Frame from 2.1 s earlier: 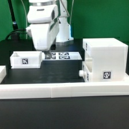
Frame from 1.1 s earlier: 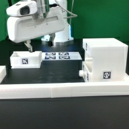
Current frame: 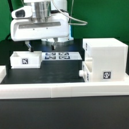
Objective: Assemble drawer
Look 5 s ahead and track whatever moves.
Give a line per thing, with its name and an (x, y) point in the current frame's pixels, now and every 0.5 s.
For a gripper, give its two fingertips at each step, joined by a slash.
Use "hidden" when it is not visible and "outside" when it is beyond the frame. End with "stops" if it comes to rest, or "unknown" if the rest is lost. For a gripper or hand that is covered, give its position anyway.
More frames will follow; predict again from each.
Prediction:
white drawer with knob: (26, 59) (26, 59) (29, 58) (29, 58) (29, 58) (29, 59) (31, 57) (35, 55) (38, 56) (45, 57) (53, 58)
gripper: (33, 52)/(51, 50) (35, 57)/(51, 55) (35, 60)/(51, 58) (34, 60)/(50, 58) (36, 60)/(45, 58) (40, 59)/(41, 59) (41, 59)/(42, 59) (46, 54)/(47, 53) (45, 56)/(46, 56) (48, 55)/(48, 55) (48, 55)/(48, 55)

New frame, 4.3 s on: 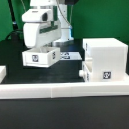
white drawer with knob: (41, 57) (50, 58) (58, 59) (63, 60) (65, 59) (67, 58) (68, 58) (69, 59) (72, 59) (74, 60) (75, 60)
gripper: (46, 56)/(46, 56) (47, 55)/(47, 55) (53, 56)/(53, 56) (57, 58)/(57, 58) (60, 56)/(60, 56) (61, 57)/(61, 56) (63, 57)/(63, 57) (62, 57)/(62, 57) (65, 58)/(65, 58) (69, 58)/(68, 58) (69, 58)/(69, 58)

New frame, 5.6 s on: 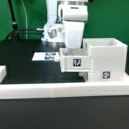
white drawer with knob: (75, 60) (75, 60) (75, 61) (76, 61) (76, 61) (76, 61) (75, 61) (74, 62) (70, 62) (68, 61) (68, 62)
gripper: (69, 58)/(69, 58) (69, 59)/(69, 58) (69, 59)/(69, 59) (69, 59)/(69, 59) (69, 59)/(69, 59) (69, 59)/(69, 59) (69, 59)/(69, 59) (68, 61)/(68, 60) (66, 60)/(66, 60) stops

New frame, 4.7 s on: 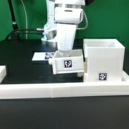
white drawer with knob: (68, 61) (68, 62) (68, 61) (70, 61) (71, 61) (72, 62) (73, 62) (74, 63) (75, 63) stops
white drawer cabinet: (103, 62) (104, 62) (104, 62) (104, 62) (105, 63) stops
gripper: (66, 61)/(66, 60) (66, 60)/(66, 60) (65, 60)/(65, 59) (66, 59)/(66, 59) (68, 59)/(68, 58) (68, 60)/(68, 60) (68, 60)/(68, 60) (69, 60)/(69, 60) (70, 61)/(70, 61) (70, 60)/(70, 59) (70, 60)/(70, 60)

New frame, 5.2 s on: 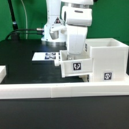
white drawer with knob: (76, 63) (77, 63) (78, 63) (78, 63) (78, 63) (78, 63) (78, 63) (80, 63) (84, 62) (91, 61) (100, 61)
gripper: (70, 60)/(70, 60) (70, 62)/(69, 61) (70, 61)/(70, 61) (72, 60)/(71, 58) (71, 55)/(68, 49) (50, 53)/(47, 47) (48, 59)/(44, 52) (43, 63)/(41, 54) (55, 63)/(52, 54) (66, 63)/(65, 53) (75, 63)/(75, 54)

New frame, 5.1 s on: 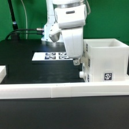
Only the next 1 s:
gripper: (77, 63)/(76, 53) (72, 61)/(72, 52) (69, 59)/(70, 50)

